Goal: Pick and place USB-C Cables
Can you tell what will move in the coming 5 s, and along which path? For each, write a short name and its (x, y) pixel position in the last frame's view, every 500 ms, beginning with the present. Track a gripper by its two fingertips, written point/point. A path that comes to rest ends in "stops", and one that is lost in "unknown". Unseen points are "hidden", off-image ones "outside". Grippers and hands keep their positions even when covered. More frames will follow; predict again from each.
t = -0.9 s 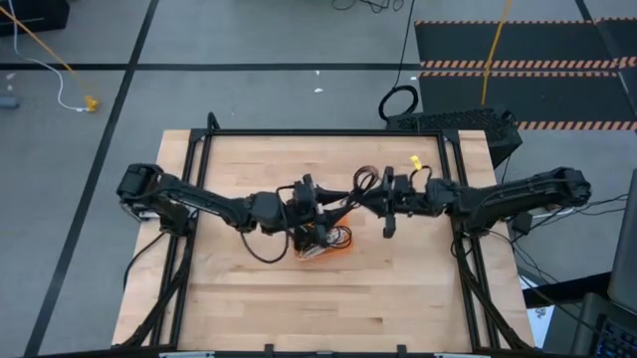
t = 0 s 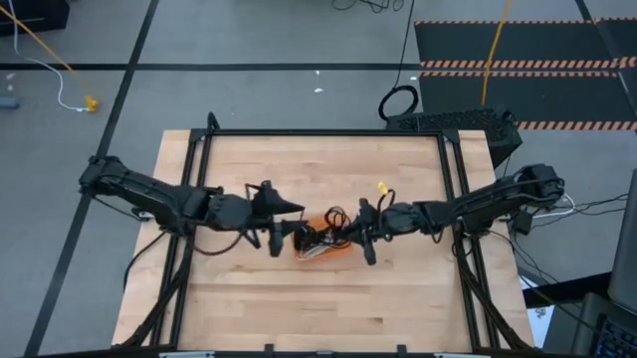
coiled black USB-C cable: (331, 225) (322, 235) (320, 236) stops
robot's left gripper: (305, 208)/(309, 221) (292, 223)/(294, 237) (289, 226)/(291, 240) (288, 226)/(290, 240) (259, 198)/(263, 211) (234, 177)/(239, 188) (240, 182)/(247, 193) (261, 203)/(266, 213) (262, 208)/(266, 216) (258, 210)/(262, 217) (257, 209)/(261, 218)
robot's right gripper: (336, 233)/(336, 232) (333, 240)/(332, 239) (330, 239)/(330, 231) (332, 226)/(333, 216) (364, 211)/(365, 200) (380, 212)/(381, 202) (386, 212)/(386, 203) stops

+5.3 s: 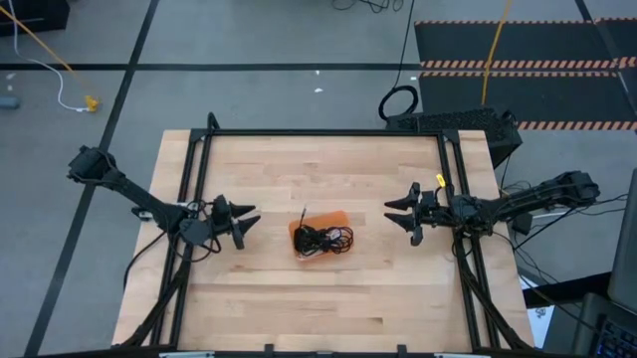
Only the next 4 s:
robot's left gripper: (257, 209)/(261, 218) (257, 209)/(261, 218) (253, 203)/(256, 211) stops

